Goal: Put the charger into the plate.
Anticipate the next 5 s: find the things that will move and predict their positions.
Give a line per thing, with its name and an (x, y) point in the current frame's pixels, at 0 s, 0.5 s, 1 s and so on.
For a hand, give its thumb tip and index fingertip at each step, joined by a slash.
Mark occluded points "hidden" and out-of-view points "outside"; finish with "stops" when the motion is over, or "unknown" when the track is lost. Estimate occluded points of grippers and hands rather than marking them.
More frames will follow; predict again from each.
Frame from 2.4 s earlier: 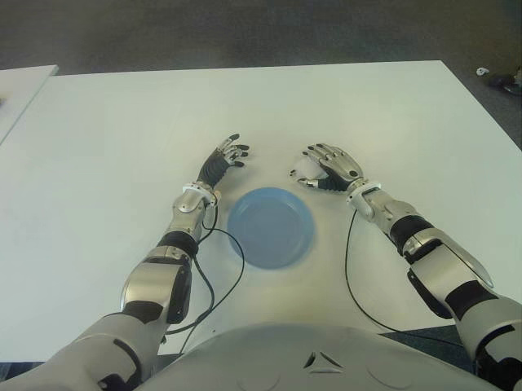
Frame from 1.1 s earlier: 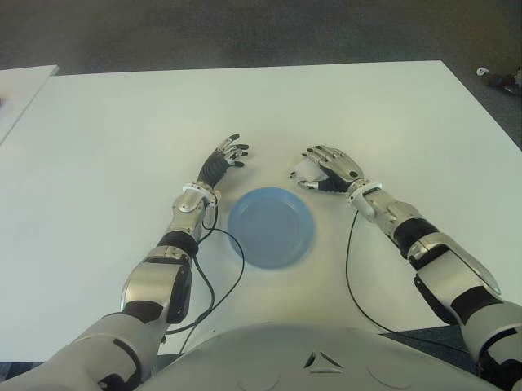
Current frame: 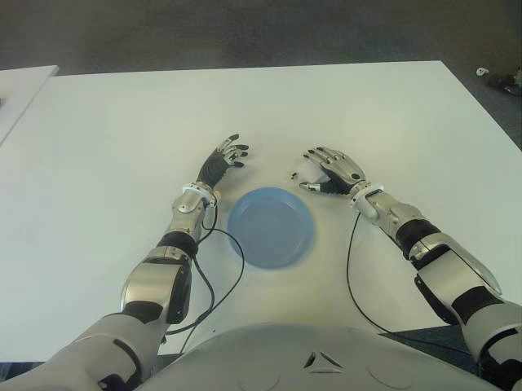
white charger: (311, 171) (311, 171) (314, 173) (317, 173) (320, 173) (321, 173) (324, 167) (325, 142) (314, 144) (298, 160) (280, 187)
right robot hand: (299, 185)/(303, 155) (299, 186)/(305, 155) (300, 190)/(312, 159) (302, 191)/(314, 160) (303, 192)/(316, 161) (304, 192)/(317, 161) (307, 186)/(319, 154) (305, 163)/(319, 127) (294, 168)/(307, 129) (280, 185)/(290, 144) (266, 210)/(272, 171)

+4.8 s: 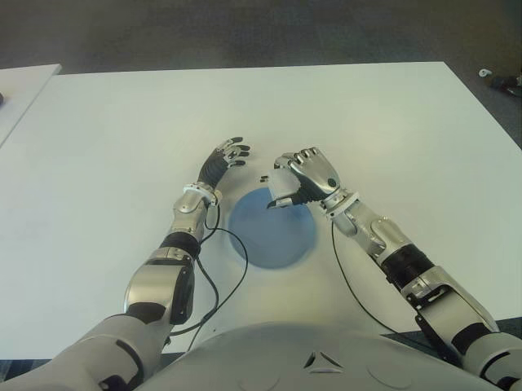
white charger: (283, 182) (277, 193) (275, 198) (274, 203) (273, 208) (270, 212) (268, 216) stops
left robot hand: (245, 163)/(242, 138) (245, 163)/(243, 138) (246, 162)/(242, 137) (247, 162)/(242, 136) (247, 162)/(241, 135) (248, 163)/(241, 136) (248, 164)/(241, 136) (228, 152)/(219, 134) (215, 147)/(203, 133) (209, 147)/(196, 134) (209, 149)/(198, 135)
right robot hand: (268, 206)/(275, 166) (263, 217)/(268, 178) (264, 221)/(263, 178) (266, 225)/(259, 179) (270, 218)/(262, 170) (275, 203)/(270, 155) (281, 188)/(278, 140) (315, 165)/(322, 136) (332, 157)/(345, 135) (336, 157)/(350, 135) (336, 156)/(350, 134)

